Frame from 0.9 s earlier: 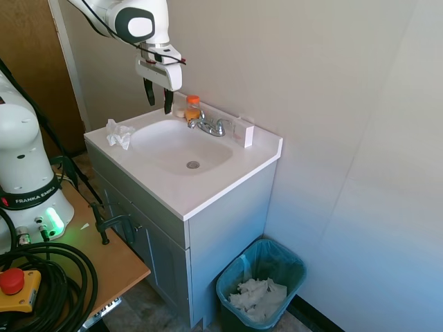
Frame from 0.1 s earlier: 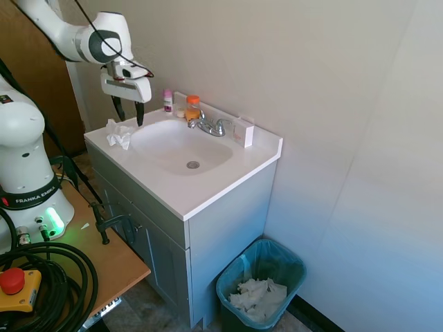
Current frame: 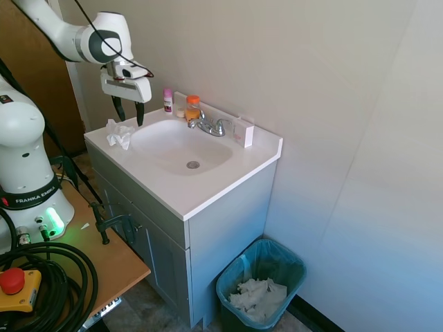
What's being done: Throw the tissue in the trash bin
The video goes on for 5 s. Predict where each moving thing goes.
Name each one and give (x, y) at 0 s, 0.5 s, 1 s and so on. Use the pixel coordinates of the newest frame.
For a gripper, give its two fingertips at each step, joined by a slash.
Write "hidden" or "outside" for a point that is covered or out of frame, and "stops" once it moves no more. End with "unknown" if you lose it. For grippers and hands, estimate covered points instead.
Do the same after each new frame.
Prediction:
crumpled white tissue: (120, 134) (119, 134) (118, 135) (118, 137) (117, 137) (124, 129) (167, 100) (222, 123) (259, 165) (285, 210) (285, 212)
robot gripper with black fingers: (123, 120)/(140, 126) (112, 125)/(129, 128) (108, 134)/(124, 139) (110, 137)/(123, 142) (113, 138)/(119, 143) (122, 131)/(124, 132) (162, 106)/(163, 107) (211, 124)/(212, 126) (247, 163)/(247, 165) (272, 206)/(272, 208) (273, 207)/(273, 211)

